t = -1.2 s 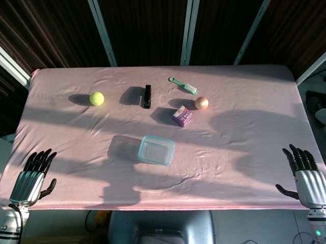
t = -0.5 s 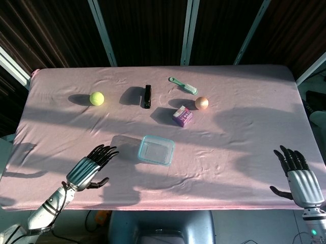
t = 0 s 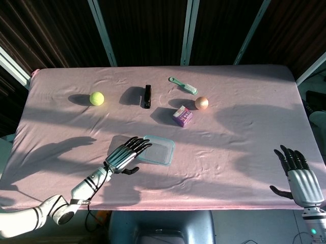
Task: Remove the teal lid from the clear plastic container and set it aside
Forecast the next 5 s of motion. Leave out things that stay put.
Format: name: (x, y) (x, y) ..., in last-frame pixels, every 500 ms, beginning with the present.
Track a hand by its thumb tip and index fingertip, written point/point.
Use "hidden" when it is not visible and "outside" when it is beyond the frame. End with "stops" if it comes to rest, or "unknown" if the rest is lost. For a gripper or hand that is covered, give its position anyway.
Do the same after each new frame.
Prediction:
teal plastic lid: (156, 150) (156, 150) (157, 150) (158, 149) (162, 150) (169, 158) (175, 162) (175, 163) (173, 163) stops
clear plastic container: (156, 151) (156, 151) (157, 151) (158, 151) (161, 152) (169, 159) (175, 164) (174, 165) (172, 164) stops
left robot hand: (139, 168)/(152, 144) (147, 165)/(161, 142) (150, 162)/(164, 140) (152, 161)/(165, 138) (155, 163)/(168, 139) (162, 169)/(175, 145) (167, 174)/(181, 150) (167, 174)/(181, 150) (166, 174)/(179, 150) stops
right robot hand: (270, 186)/(274, 149) (271, 187)/(275, 150) (272, 187)/(277, 150) (271, 188)/(275, 151) (265, 186)/(266, 149) (242, 176)/(236, 145) (208, 179)/(201, 161) (194, 181)/(189, 170) (187, 181)/(183, 172) (185, 180)/(182, 172) (182, 180)/(180, 173)

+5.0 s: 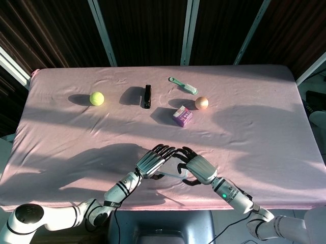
teal plastic lid: (171, 163) (171, 163) (170, 162) (169, 160) (167, 159) (166, 159) (167, 157) (174, 151) (197, 142) (209, 145) (208, 148)
clear plastic container: (170, 165) (170, 164) (170, 164) (168, 164) (167, 164) (165, 165) stops
left robot hand: (164, 175)/(178, 151) (164, 175)/(178, 151) (163, 175)/(177, 151) (162, 175)/(176, 154) (161, 175)/(175, 154) (160, 175)/(175, 152) (158, 172)/(171, 149) (149, 164)/(160, 140) (128, 162)/(138, 137) (104, 163)/(110, 138) (92, 165)/(95, 139)
right robot hand: (182, 180)/(180, 173) (182, 180)/(180, 173) (182, 177)/(180, 169) (181, 172)/(180, 166) (181, 168)/(180, 164) (180, 164)/(180, 163) (181, 163)/(181, 162) (188, 160)/(188, 158) (211, 153)/(212, 151) (222, 160)/(217, 147) (224, 171)/(212, 144)

